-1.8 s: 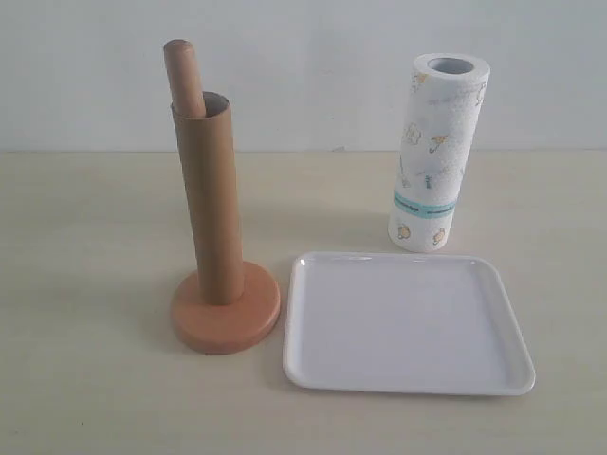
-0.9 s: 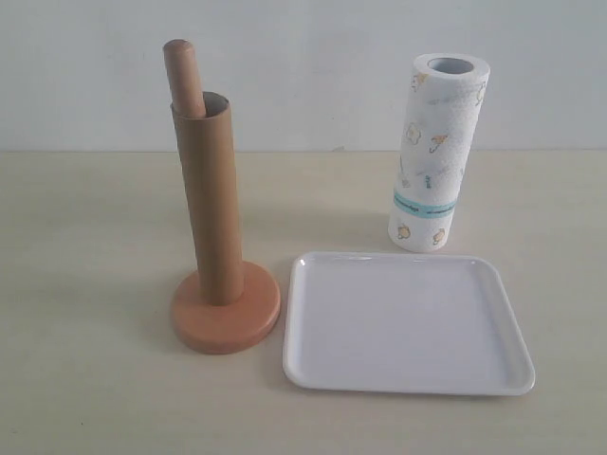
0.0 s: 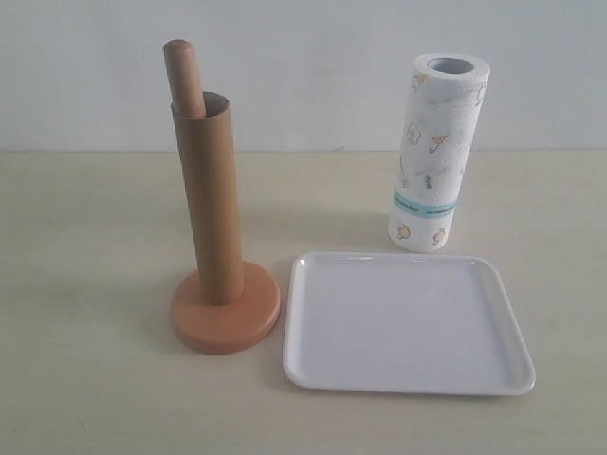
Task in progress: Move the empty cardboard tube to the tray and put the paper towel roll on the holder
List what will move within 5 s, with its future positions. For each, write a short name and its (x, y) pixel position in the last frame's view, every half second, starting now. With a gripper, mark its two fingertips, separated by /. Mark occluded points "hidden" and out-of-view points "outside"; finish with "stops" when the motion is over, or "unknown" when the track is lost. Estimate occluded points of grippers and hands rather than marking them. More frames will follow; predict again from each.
brown cardboard tube: (211, 199) (211, 199) (211, 199) (211, 199) (211, 199) (211, 199) (211, 199) (189, 141) (161, 21) (181, 13) (248, 42)
robot's left gripper: outside (27, 135)/(32, 138) (84, 198)/(105, 215) (82, 167)/(130, 196) (154, 140)/(200, 167) (198, 122)/(252, 154) (212, 130)/(244, 147) (189, 76)/(226, 92) outside outside outside

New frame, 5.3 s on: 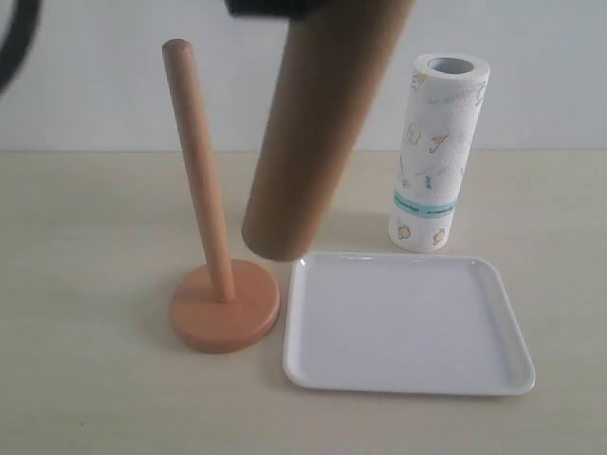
brown cardboard tube: (330, 95) (403, 197) (401, 198) (399, 198) (396, 199) (385, 192) hidden hidden (362, 282) hidden (374, 270)
robot's left gripper: outside (468, 109)/(516, 160) (437, 194)/(478, 236) (427, 124)/(473, 162) (444, 127)/(486, 170) (438, 123)/(474, 171) (431, 190)/(448, 242) (444, 219)/(453, 271) (434, 241)/(449, 291) (432, 234)/(465, 314) (455, 230)/(462, 245)

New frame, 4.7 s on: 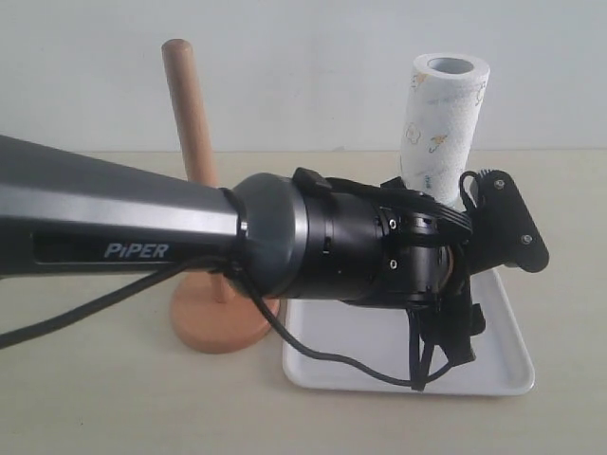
robot's left gripper: (427, 237)/(459, 312) (474, 221)/(477, 225) (470, 215)/(474, 219) (492, 176)/(497, 180) outside stops

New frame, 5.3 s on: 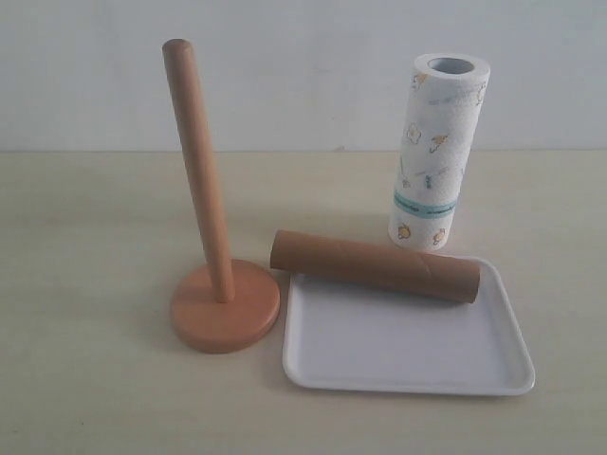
robot's right gripper: outside outside outside outside outside outside outside outside outside (532, 180)/(540, 178) (451, 159)/(531, 143)

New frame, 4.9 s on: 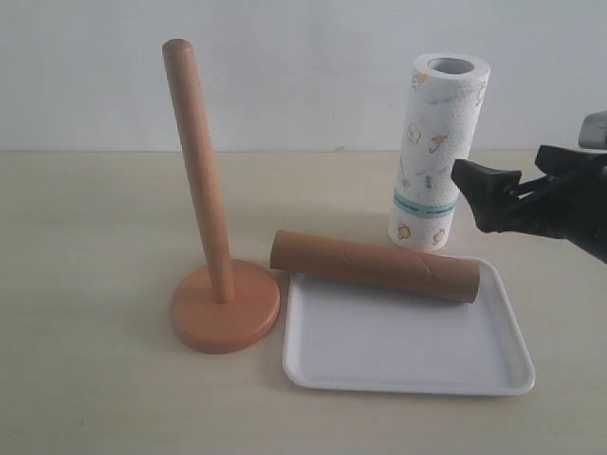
printed white paper towel roll: (436, 153) (436, 153) (416, 148) (433, 145) (432, 145) (441, 141) (408, 99) (365, 48) (310, 6) (212, 0) (182, 8)
robot's right gripper: (455, 168)/(535, 154) (430, 144)/(503, 120) (384, 142)/(449, 104) (410, 114)/(481, 90) (402, 116)/(466, 97) (426, 104)/(478, 103) outside outside outside stops

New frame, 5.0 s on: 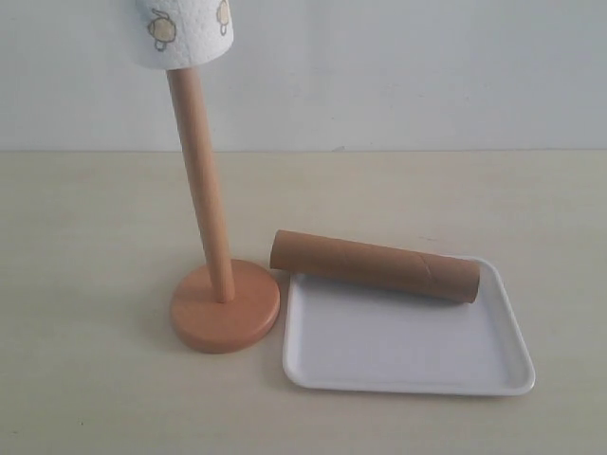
printed white paper towel roll: (182, 8) (159, 14) (169, 38) (208, 90) (228, 134) (227, 183) (225, 204) (222, 210) stops
wooden paper towel holder: (212, 227) (212, 227) (213, 227) (219, 227) (225, 230) (225, 231) (223, 233) stops
robot's right gripper: outside outside outside (153, 20)/(240, 3) (184, 84)/(263, 64) (181, 161)/(250, 132) (177, 162)/(249, 131) (170, 161)/(254, 125) (204, 180)/(291, 140) (311, 224)/(349, 200) (463, 232)/(463, 232)

